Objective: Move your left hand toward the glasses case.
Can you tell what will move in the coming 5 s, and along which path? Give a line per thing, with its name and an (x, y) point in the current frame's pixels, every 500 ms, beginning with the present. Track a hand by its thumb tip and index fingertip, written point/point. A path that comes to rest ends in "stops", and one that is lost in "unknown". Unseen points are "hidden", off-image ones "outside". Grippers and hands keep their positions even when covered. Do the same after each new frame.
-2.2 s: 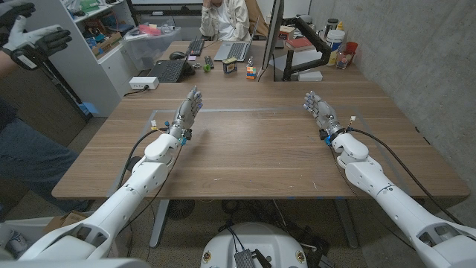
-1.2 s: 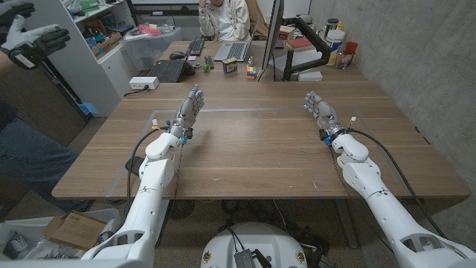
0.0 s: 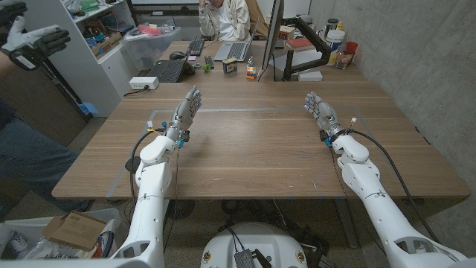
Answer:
left robot hand: (194, 86)/(198, 91) (193, 89)/(197, 93) (192, 89)/(196, 93) (192, 89)/(196, 92) (191, 89)/(194, 92) (188, 90)/(192, 93) (186, 90)/(190, 93) (186, 91)/(190, 94) (185, 92)/(188, 95) stops

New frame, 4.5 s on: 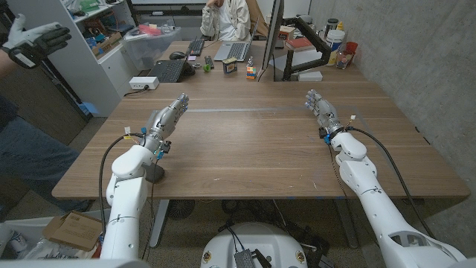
left robot hand: (184, 94)/(187, 96) (184, 95)/(187, 98) (185, 97)/(187, 99) (185, 98)/(186, 99) (184, 97)/(185, 99) (183, 97)/(184, 99) (182, 98)/(182, 99) (180, 100)/(180, 99) (179, 101)/(178, 100) (177, 103)/(176, 101) (176, 107)/(174, 103)

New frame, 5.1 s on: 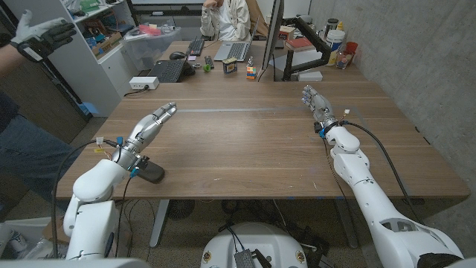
left robot hand: (176, 108)/(174, 103) (175, 112)/(173, 106) (173, 116)/(169, 110) (170, 119)/(165, 113) (168, 120)/(163, 114) (167, 123)/(161, 117) (165, 127)/(159, 121) (164, 130)/(157, 124) (162, 133)/(154, 127) (160, 135)/(152, 129) (158, 136)/(149, 131)

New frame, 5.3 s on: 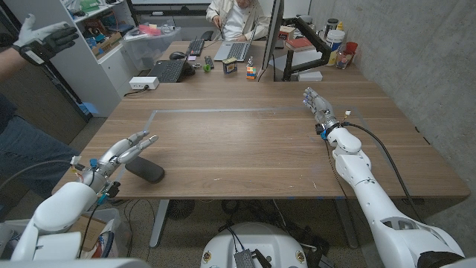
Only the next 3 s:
left robot hand: (157, 137)/(148, 132) (157, 138)/(147, 133) (158, 139)/(147, 133) (160, 141)/(147, 134) (161, 144)/(147, 134) (163, 146)/(150, 134) (164, 148)/(150, 135)

